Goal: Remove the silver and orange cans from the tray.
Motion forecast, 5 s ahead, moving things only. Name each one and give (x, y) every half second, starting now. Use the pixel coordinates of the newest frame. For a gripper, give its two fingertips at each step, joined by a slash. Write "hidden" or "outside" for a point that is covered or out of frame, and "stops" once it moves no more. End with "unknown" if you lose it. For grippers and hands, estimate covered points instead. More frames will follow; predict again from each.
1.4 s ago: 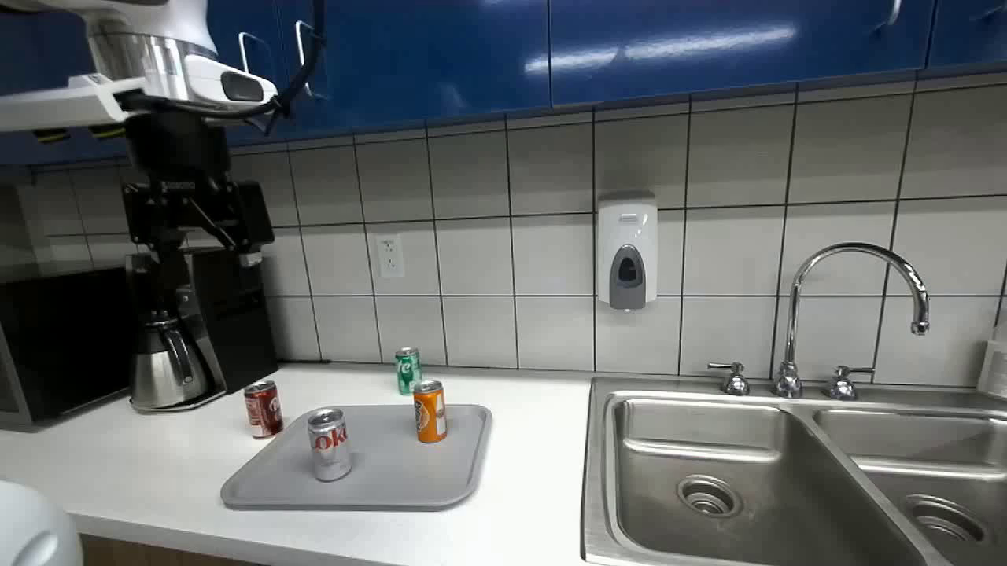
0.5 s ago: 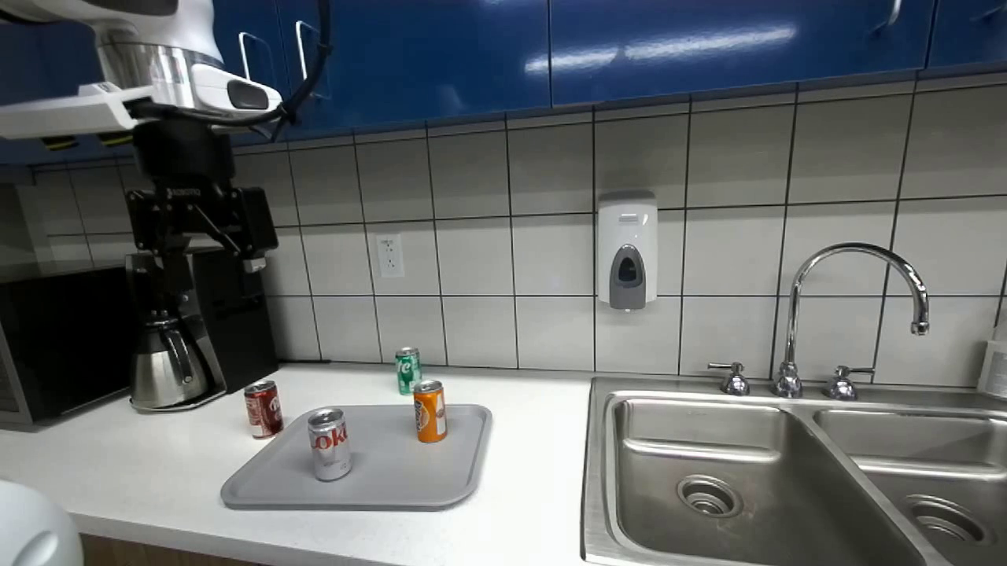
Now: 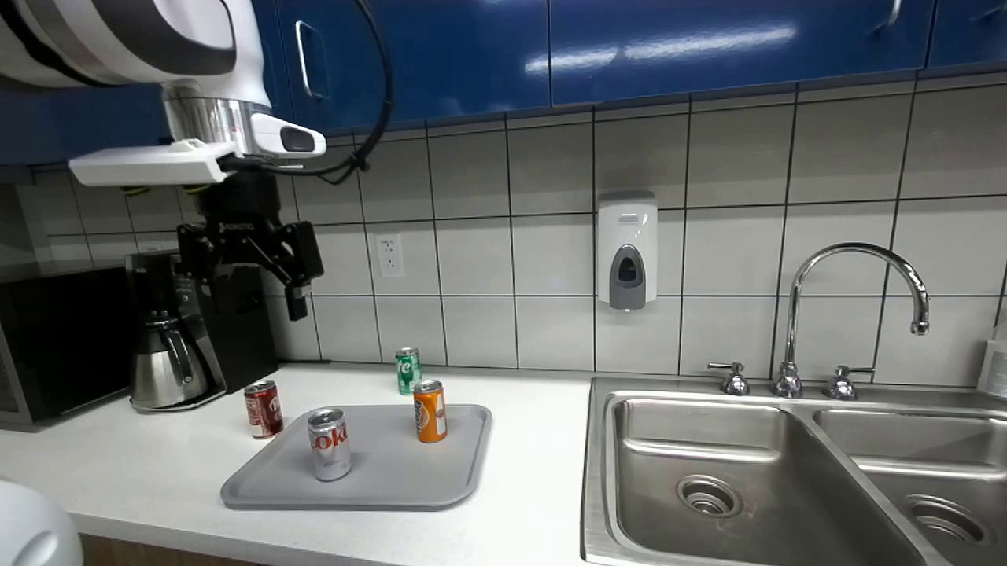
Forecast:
gripper: (301, 317)/(231, 316) (338, 346)/(275, 344) (356, 366)/(297, 365) (366, 377)/(309, 377) (356, 384)/(298, 387) (356, 387)/(297, 391) (352, 397)/(294, 401) (348, 416)/(291, 422) (353, 430)/(296, 436) stops

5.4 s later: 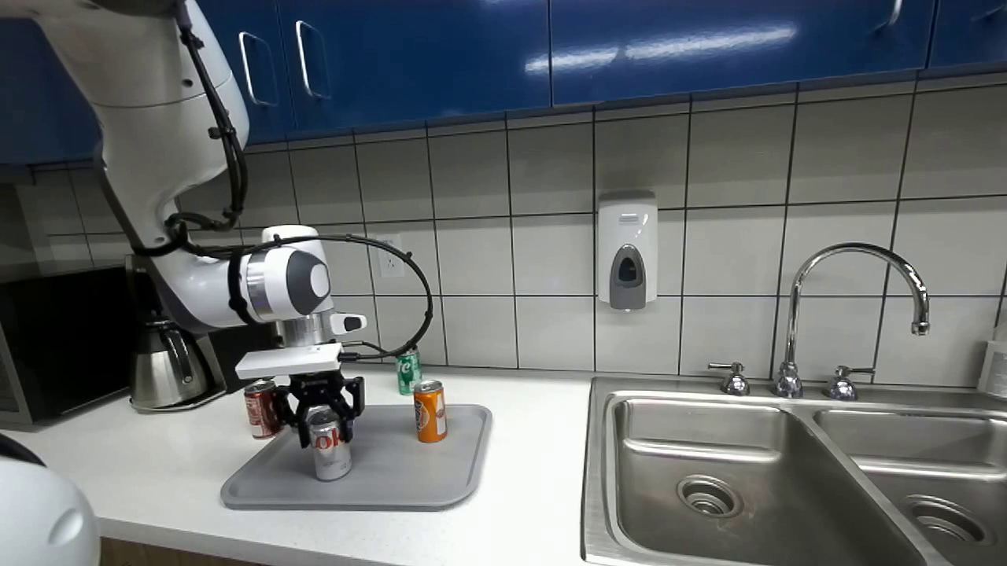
silver Diet Coke can: (329, 445) (327, 443) (320, 430) (307, 417) (278, 411) (250, 415) (222, 420) (201, 428) (197, 442) stops
gripper: (349, 438)/(307, 444) (346, 439)/(310, 444) (343, 426)/(309, 431) (326, 410)/(292, 416) (296, 404)/(261, 409) (266, 403)/(231, 407) (230, 408)/(195, 412) (215, 422)/(180, 426) (214, 434)/(179, 439) (215, 436)/(180, 440) (221, 425)/(170, 430)

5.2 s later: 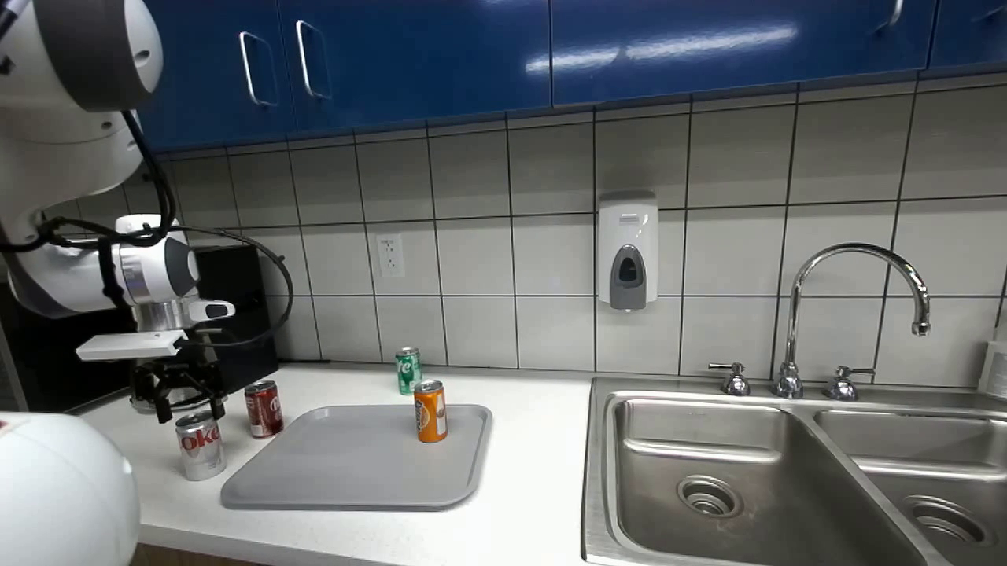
gripper: (220, 416)/(170, 421) (234, 386)/(184, 389) (296, 379)/(248, 383) (368, 379)/(322, 384) (415, 379)/(369, 383) (442, 377)/(397, 380) (454, 380)/(411, 383) (455, 391)/(413, 392) (453, 404)/(410, 406) (446, 409)/(414, 410) (444, 407)/(415, 408)

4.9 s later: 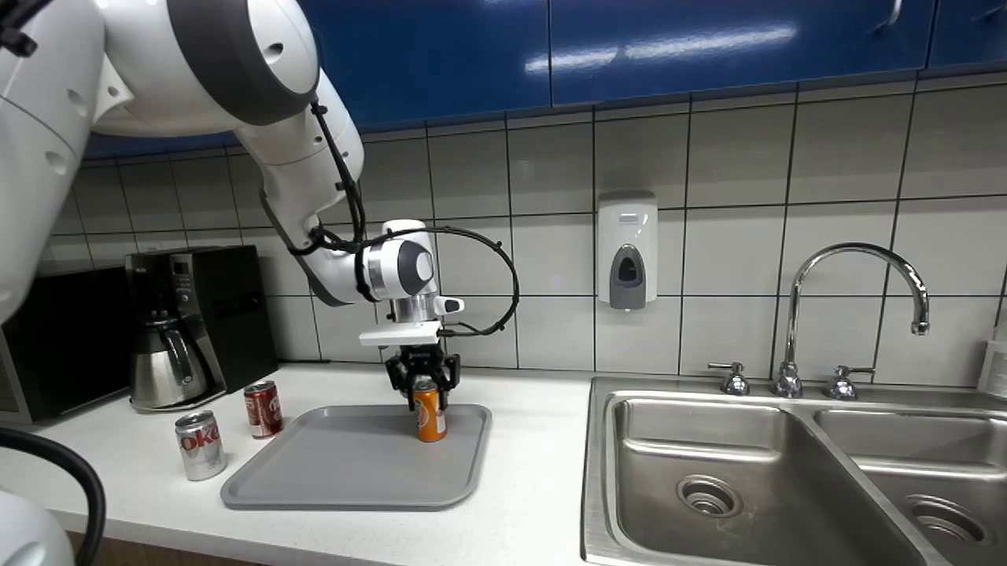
orange soda can: (430, 412) (438, 391) (475, 388) (505, 410) (513, 430) (517, 436) (516, 440) stops
gripper: (444, 409)/(416, 410) (452, 389)/(423, 391) (493, 385)/(463, 386) (523, 409)/(491, 408) (532, 432)/(500, 429) (540, 438)/(507, 435) (533, 438)/(500, 436) (528, 440)/(495, 438) (535, 429)/(485, 425) (522, 395)/(473, 395) (498, 393)/(447, 394)

